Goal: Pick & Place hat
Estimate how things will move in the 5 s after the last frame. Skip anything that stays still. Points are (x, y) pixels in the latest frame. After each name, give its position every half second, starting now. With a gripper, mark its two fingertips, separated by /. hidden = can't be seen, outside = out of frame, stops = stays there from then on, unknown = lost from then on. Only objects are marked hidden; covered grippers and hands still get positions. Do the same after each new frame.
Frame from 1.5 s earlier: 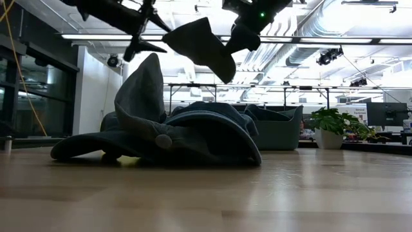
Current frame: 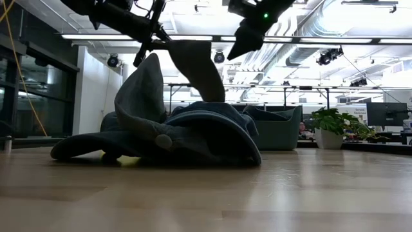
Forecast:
brownish-gray cap: (196, 67) (188, 70) (179, 74) (172, 77) (172, 79) (171, 82) (171, 85) (171, 89) (173, 93) (170, 98) (164, 106)
robot's left gripper: (179, 49)/(180, 49) (175, 35)/(175, 35) (171, 44)/(171, 44) (174, 52)/(174, 51) (173, 56)/(173, 55) (173, 57)/(173, 57) (170, 61)/(171, 60) (172, 72)/(172, 72) (175, 75)/(175, 75) (172, 83)/(172, 83) (159, 104)/(159, 104)
robot's right gripper: (229, 58)/(231, 54) (252, 56)/(255, 53) (259, 61)/(263, 59) (266, 65)/(270, 64) (272, 77)/(276, 79) (283, 73)/(288, 78) (284, 69)/(288, 75) stops

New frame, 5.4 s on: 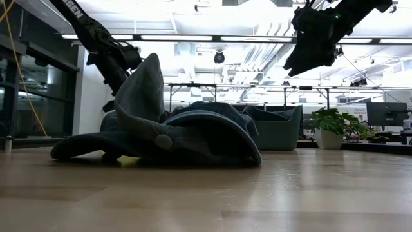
robot's left gripper: (143, 117)/(143, 116) (142, 117)/(142, 117) (145, 114)/(148, 112) (146, 112)/(150, 108) (145, 94)/(154, 88) (149, 88)/(157, 80) (154, 78)/(162, 68) (160, 64)/(170, 53) (139, 59)/(144, 50) (119, 44)/(119, 31) (124, 34)/(123, 19)
robot's right gripper: (284, 69)/(288, 75) (286, 72)/(290, 77) (288, 73)/(291, 78) (288, 73)/(291, 78) (288, 73)/(291, 78) (293, 76)/(295, 81) (302, 79)/(301, 85) (295, 74)/(298, 88) (291, 69)/(297, 92) outside/(290, 28) (257, 34)/(251, 51)

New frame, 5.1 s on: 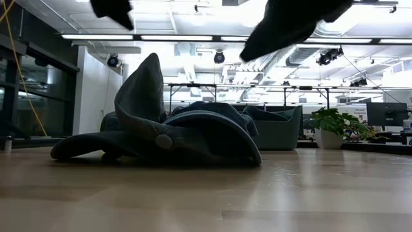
navy blue cap: (211, 132) (211, 132) (211, 132) (210, 133) (200, 129) (194, 98) (221, 74) (247, 50) (274, 26) (280, 21) (286, 16)
light gray cap: (158, 119) (158, 119) (158, 120) (158, 120) (153, 121) (142, 113) stops
dark teal cap: (108, 138) (108, 138) (108, 138) (107, 138) (97, 137) (68, 134) stops
robot's left gripper: (133, 28)/(132, 10) (147, 29)/(145, 6) (148, 30)/(145, 7) (146, 29)/(143, 4) (145, 28)/(142, 2) (149, 29)/(146, 6) (152, 27)/(151, 12) (166, 29)/(169, 17) (216, 32)/(224, 15) (249, 41)/(256, 23) (263, 32)/(267, 13)
robot's right gripper: (248, 53)/(242, 62) (228, 115)/(227, 102) (231, 125)/(229, 108) (232, 140)/(231, 122) (227, 122)/(229, 118) (238, 74)/(238, 74) (270, 49)/(270, 49) (298, 10)/(298, 10) outside outside outside

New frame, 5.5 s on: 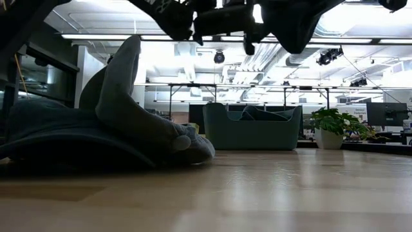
navy blue cap: (293, 12) (286, 28) (279, 44) (275, 53) (279, 36) (284, 21) (288, 13) (291, 7) (293, 5) (296, 4) (301, 5)
robot's left gripper: (283, 19)/outside (288, 16)/outside (285, 17)/(285, 17) (274, 37)/(274, 37) (268, 17)/(268, 17) outside outside outside outside outside (268, 17)/(276, 0)
robot's right gripper: outside outside outside outside outside (337, 3)/(332, 1) (332, 1)/outside (318, 7)/(316, 5) (317, 14)/(317, 14) (324, 10)/(324, 10) (329, 14)/(329, 15)

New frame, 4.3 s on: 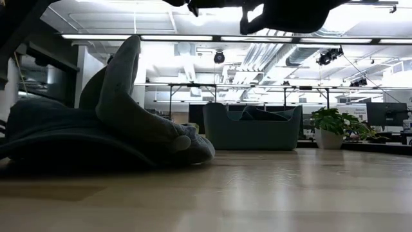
navy blue cap: (295, 3) (299, 5) (306, 9) (297, 7) (278, 3) (257, 1) (254, 1) (253, 0) (251, 0) stops
robot's left gripper: outside (278, 5)/outside (263, 21)/(271, 5) (252, 14)/(259, 6) (225, 22)/(230, 27) (222, 25)/(220, 35) (222, 24)/(216, 36) (231, 16)/(223, 30) (226, 22)/(225, 24) (228, 21)/(227, 23) (225, 23)/(221, 32)
robot's right gripper: (321, 11)/(321, 11) (326, 14)/(326, 14) (338, 20)/(338, 21) (329, 20)/(329, 20) (299, 25)/(299, 25) (293, 15)/(293, 16) (292, 12)/(292, 13) (292, 8)/(292, 8) stops

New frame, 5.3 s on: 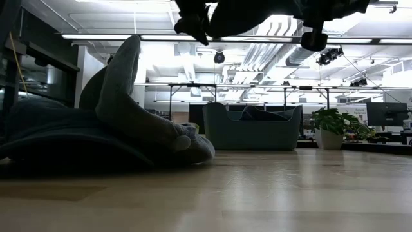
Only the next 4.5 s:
navy blue cap: (251, 6) (254, 15) (259, 23) (256, 25) (252, 23) (253, 25) (256, 31) (257, 50) (259, 61) (263, 63)
robot's left gripper: (209, 37)/(206, 45) (206, 30)/(209, 35) (206, 39)/(211, 23) (217, 49)/(222, 32) (232, 47)/(237, 30) (240, 42)/(241, 38) (240, 42)/(240, 42) (242, 45)/(242, 45) (255, 48)/(255, 48) (255, 49)/(255, 49)
robot's right gripper: (293, 14)/(293, 15) (294, 21)/(294, 21) (295, 30)/(295, 31) (290, 33)/(290, 34) (286, 31)/(286, 31) (288, 32)/(288, 32) (289, 39)/(289, 41) (309, 54)/(312, 60) (326, 48)/(328, 54) (304, 51)/(302, 54)

